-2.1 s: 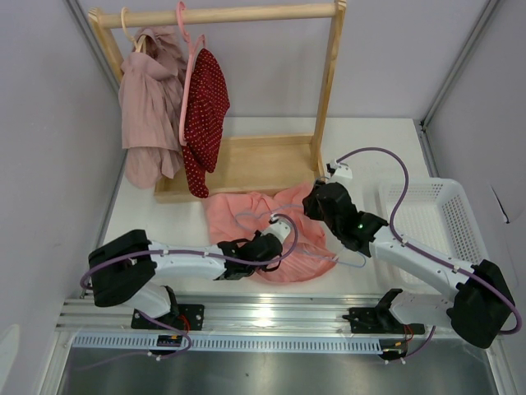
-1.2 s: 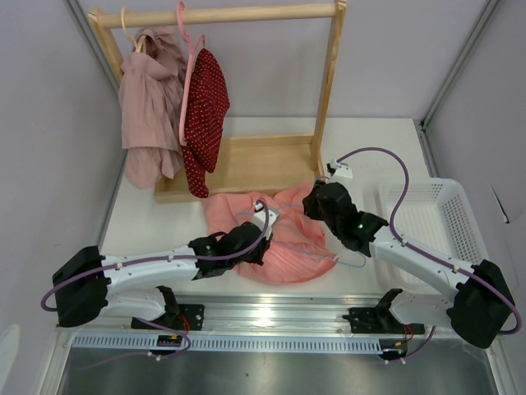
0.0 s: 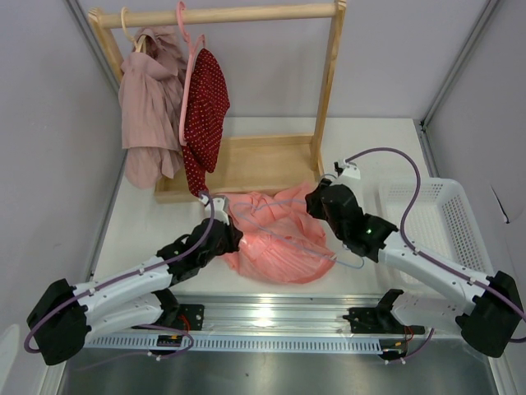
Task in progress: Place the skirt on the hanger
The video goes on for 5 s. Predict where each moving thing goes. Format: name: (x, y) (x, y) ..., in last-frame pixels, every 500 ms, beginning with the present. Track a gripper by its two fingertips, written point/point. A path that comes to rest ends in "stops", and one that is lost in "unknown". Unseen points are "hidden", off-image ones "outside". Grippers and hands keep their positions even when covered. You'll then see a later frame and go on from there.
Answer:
robot's left gripper: (241, 232)/(241, 232) (235, 229)/(235, 229) (240, 227)/(241, 227) (261, 246)/(272, 254) (265, 246)/(277, 254) (267, 246)/(278, 253) (266, 250)/(272, 254) (267, 250)/(270, 252) (272, 249)/(272, 249) (272, 241)/(272, 241) (256, 240)/(256, 240)
robot's right gripper: (308, 196)/(313, 197) (311, 205)/(316, 206) (312, 206)/(316, 207) (310, 202)/(314, 203) stops

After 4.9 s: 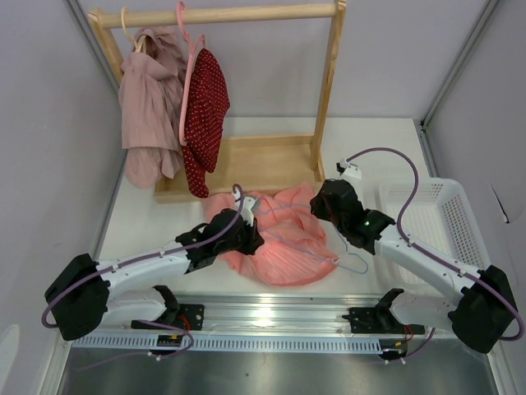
robot's left gripper: (263, 241)/(263, 241) (250, 235)/(250, 235) (241, 232)/(241, 232) (237, 229)/(237, 229) (245, 229)/(251, 231) (260, 243)/(272, 250) (265, 243)/(277, 251) (271, 241)/(281, 249) (270, 243)/(280, 251) stops

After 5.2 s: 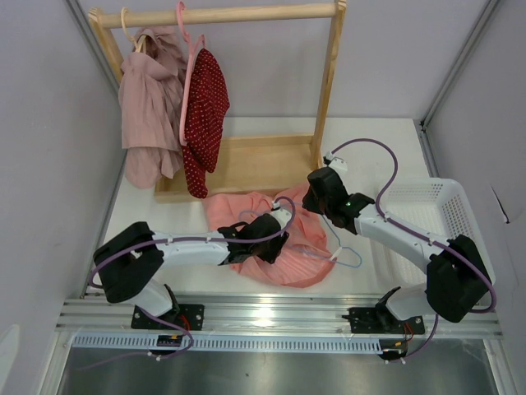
light blue wire hanger: (302, 226) (302, 226) (302, 226) (303, 226) (303, 226) (304, 227) (305, 230) (302, 234) (297, 237) stops
robot's left gripper: (270, 246)/(279, 252) (266, 241)/(276, 249) (270, 247)/(276, 252) (279, 251)/(279, 251) (266, 243)/(266, 243) (246, 230)/(246, 230) (238, 226)/(238, 226) (231, 217)/(231, 217) (228, 215)/(228, 215) stops
robot's right gripper: (305, 199)/(309, 200) (305, 199)/(309, 200) (305, 199)/(309, 200) (306, 199)/(310, 200) (306, 199)/(310, 200) (310, 196)/(314, 197) (316, 199)/(320, 201) (305, 205)/(309, 206) (299, 206)/(302, 207) stops

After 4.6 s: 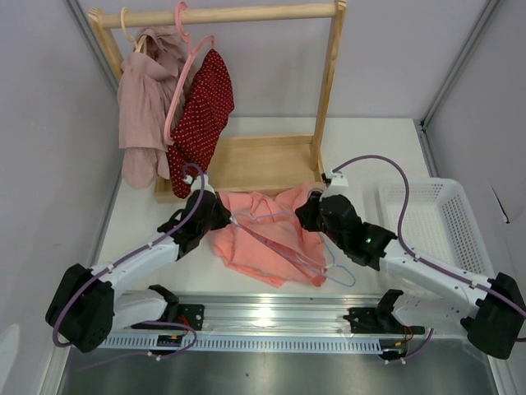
robot's left gripper: (229, 212)/(229, 212) (230, 214)/(230, 214) (233, 216)/(233, 216) (232, 213)/(232, 213) (233, 213)/(233, 213) (232, 224)/(237, 224) (232, 222)/(241, 221) (238, 220)/(238, 220) (234, 219)/(234, 219) stops

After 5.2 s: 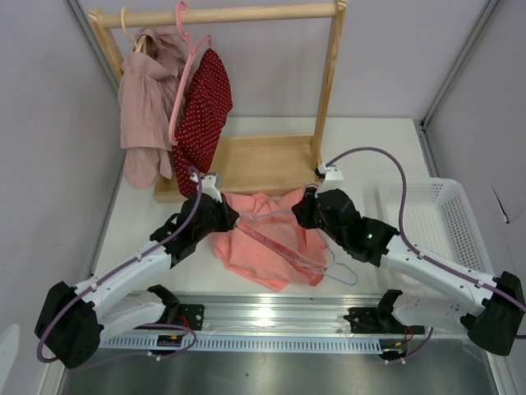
salmon pink skirt: (268, 238) (268, 239) (268, 239) (268, 239) (269, 240) (270, 241) (272, 242) (270, 239) (271, 229) (256, 171) (256, 160)
light blue wire hanger: (296, 238) (290, 228) (289, 223) (294, 223) (292, 226) (293, 224) (287, 217) (269, 196) (264, 160) (242, 83) (248, 72)
robot's left gripper: (237, 214)/(237, 214) (245, 212)/(245, 212) (242, 206)/(242, 206) (242, 189)/(250, 195) (275, 188)/(280, 199) (286, 211)/(286, 211) (286, 203)/(286, 203) (277, 186)/(277, 186) (261, 150)/(261, 150) (239, 63)/(239, 63) (250, 59)/(250, 59)
robot's right gripper: (294, 207)/(297, 207) (288, 199)/(291, 199) (287, 192)/(289, 192) (292, 191)/(294, 190) (290, 196)/(292, 195) (291, 193)/(293, 192) (290, 184)/(301, 182) (299, 179)/(327, 179) (327, 161)/(356, 166) (340, 142)/(370, 150) (344, 140)/(375, 148)

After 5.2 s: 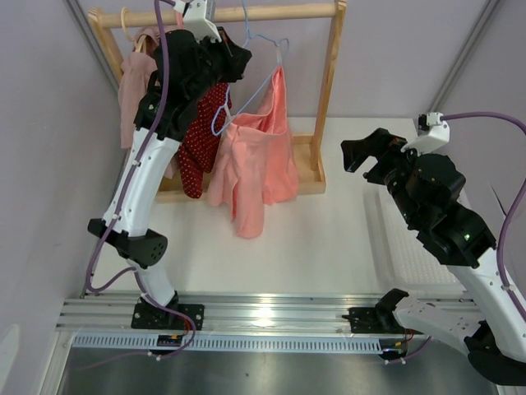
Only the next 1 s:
light blue wire hanger: (250, 68) (249, 75) (247, 82)
robot's left gripper: (249, 52)/(249, 52) (253, 68)/(253, 68) (233, 79)/(255, 79)
robot's right gripper: (345, 141)/(376, 149) (343, 149)/(373, 156) (341, 157)/(370, 164)

